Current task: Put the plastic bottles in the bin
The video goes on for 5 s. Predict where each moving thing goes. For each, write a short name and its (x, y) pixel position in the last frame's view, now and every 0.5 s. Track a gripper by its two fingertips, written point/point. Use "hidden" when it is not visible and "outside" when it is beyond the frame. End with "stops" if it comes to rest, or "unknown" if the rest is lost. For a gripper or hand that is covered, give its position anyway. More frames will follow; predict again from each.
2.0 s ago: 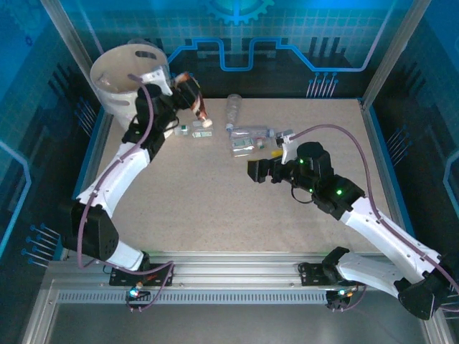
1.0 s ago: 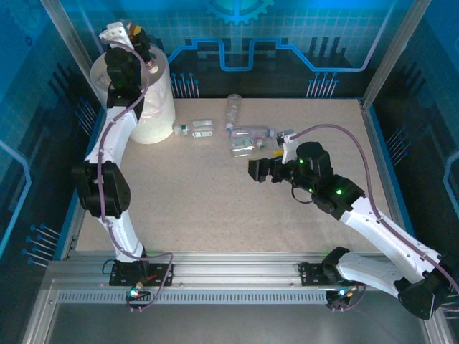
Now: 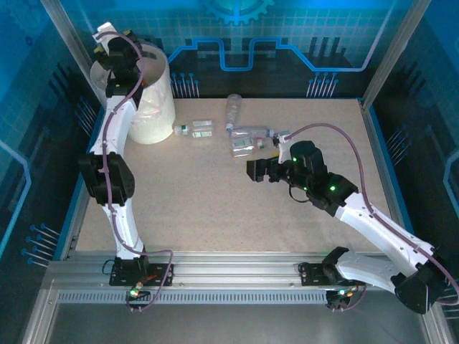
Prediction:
clear bottle with green-white label: (195, 129) (195, 129) (195, 129) (195, 129) (195, 129) (196, 131) (197, 154) (197, 172) (196, 175) (195, 177) (190, 153)
robot's left gripper: (101, 49)/(123, 36) (145, 59)/(171, 47) (186, 100)/(205, 82) (196, 128)/(209, 109) (189, 133)/(199, 118) (191, 133)/(201, 122) (187, 158)/(201, 149) (180, 177)/(202, 167) (182, 180)/(201, 173) (182, 184)/(198, 178) (189, 175)/(202, 171)
robot's right gripper: (249, 162)/(273, 155) (252, 162)/(276, 155) (260, 168)/(284, 162) (274, 174)/(299, 168) (278, 175)/(304, 168) (274, 175)/(300, 169) (271, 175)/(296, 168) (263, 170)/(288, 163) stops

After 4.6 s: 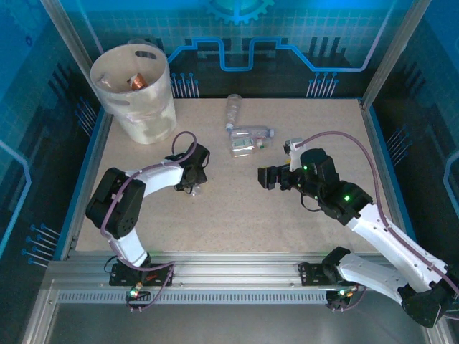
clear bottle with green-white label: (194, 178) (188, 147) (182, 116) (158, 70) (139, 56) (137, 57) (144, 68) (149, 75) stops
robot's left gripper: (183, 183)/(198, 178) (190, 173)/(202, 169) (186, 140)/(200, 138) (150, 75)/(165, 71) (130, 60)/(143, 55) (136, 68)/(149, 59) (137, 65)/(153, 52) (143, 74)/(161, 60) (146, 127)/(161, 113) (133, 153)/(154, 142) (138, 163)/(158, 151)
robot's right gripper: (261, 169)/(286, 162) (260, 168)/(284, 161) (254, 164)/(277, 159) (247, 155)/(270, 151) (252, 154)/(275, 150) (254, 158)/(278, 154) (258, 156)/(282, 154) (263, 156)/(288, 154) (259, 157)/(276, 141) (260, 159)/(266, 139) (259, 161)/(260, 143)

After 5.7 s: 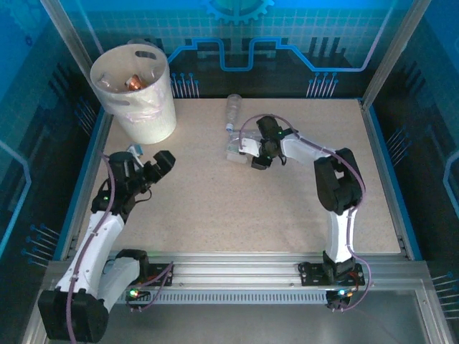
wide clear bottle with green label: (245, 153) (239, 157) (232, 161) (228, 160) (226, 158) (203, 126) (164, 77) (138, 56) (123, 55) (132, 77) hidden
robot's left gripper: (156, 171)/(172, 157) (189, 168)/(202, 157) (222, 161)/(231, 156) (229, 152)/(232, 149) (224, 152)/(229, 148) (196, 121)/(209, 119) (147, 68)/(164, 64) (107, 42)/(123, 36) (104, 56)/(110, 41) (112, 63)/(115, 40) (116, 67)/(121, 42)
robot's right gripper: (254, 164)/(256, 155) (250, 166)/(257, 161) (232, 177)/(237, 177) (227, 176)/(231, 176) (228, 171)/(239, 171) (249, 158)/(270, 159) (262, 159)/(285, 159) (267, 161)/(292, 162) (268, 162)/(293, 163) (271, 162)/(296, 164) (273, 165)/(298, 167)

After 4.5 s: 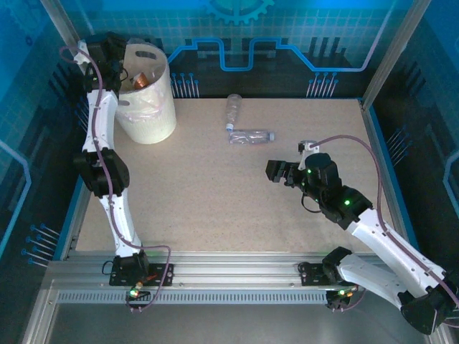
clear bottle with pink label: (252, 137) (252, 137) (252, 137) (252, 137) (252, 137) (252, 137) (254, 138) (256, 139) (253, 140) (245, 141) (236, 142)
robot's left gripper: (112, 63)/(115, 40) (116, 67)/(121, 42) (132, 75)/(143, 53) (171, 78)/(190, 66) (180, 90)/(198, 80) (179, 98)/(197, 88) (183, 109)/(201, 99) (205, 126)/(220, 122) (221, 131)/(235, 131) (229, 129)/(240, 130) (237, 129)/(242, 130)
robot's right gripper: (271, 162)/(296, 164) (273, 165)/(298, 167) (275, 161)/(299, 157) (268, 146)/(284, 129) (259, 141)/(267, 121) (253, 147)/(256, 131) (257, 153)/(260, 143) (257, 143)/(265, 136) (245, 150)/(251, 149) (232, 149)/(236, 148) (228, 153)/(231, 151)

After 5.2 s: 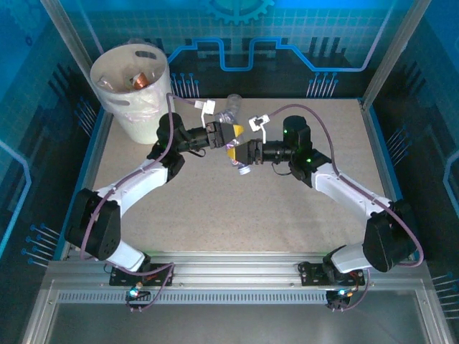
clear bottle with pink label: (232, 142) (227, 140) (216, 134) (187, 107) (152, 64) (136, 52) (129, 65) (127, 69) stops
robot's left gripper: (240, 128)/(243, 129) (237, 127)/(241, 127) (215, 128)/(224, 128) (186, 99)/(199, 99) (139, 47)/(154, 45) (116, 34)/(131, 30) (104, 47)/(123, 32) (104, 46)/(125, 29) (167, 65)/(193, 58) (200, 95)/(224, 92) (215, 113)/(236, 112)
robot's right gripper: (228, 153)/(232, 150) (231, 154)/(240, 149) (248, 146)/(264, 143) (279, 144)/(300, 148) (283, 146)/(305, 149) (283, 149)/(305, 151) (282, 150)/(304, 154) (281, 153)/(303, 157) (280, 155)/(301, 162) stops

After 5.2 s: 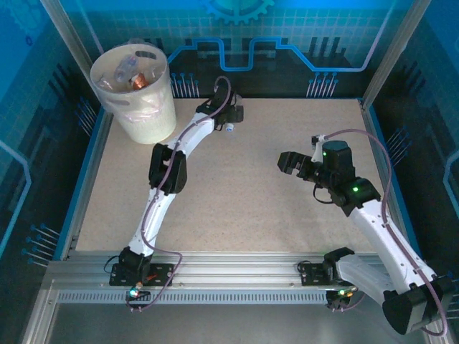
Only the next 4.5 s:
clear bottle with blue-white cap: (232, 112) (232, 113) (231, 115) (211, 142) (191, 113) (151, 59) (145, 57) (147, 67) (148, 73) (150, 74)
robot's left gripper: (217, 114)/(237, 114) (225, 118)/(238, 118) (225, 121)/(235, 121) (206, 149)/(216, 149) (184, 124)/(196, 123) (138, 67)/(151, 64) (130, 61)/(143, 59) (123, 65)/(150, 60) (124, 101)/(146, 90) (127, 174)/(148, 160)
robot's right gripper: (282, 158)/(303, 164) (279, 160)/(302, 165) (281, 159)/(304, 164) (284, 158)/(306, 163) (284, 157)/(306, 163) (284, 157)/(306, 163) (288, 158)/(310, 164) (292, 159)/(314, 165) (302, 163)/(329, 167) (313, 177)/(338, 181)

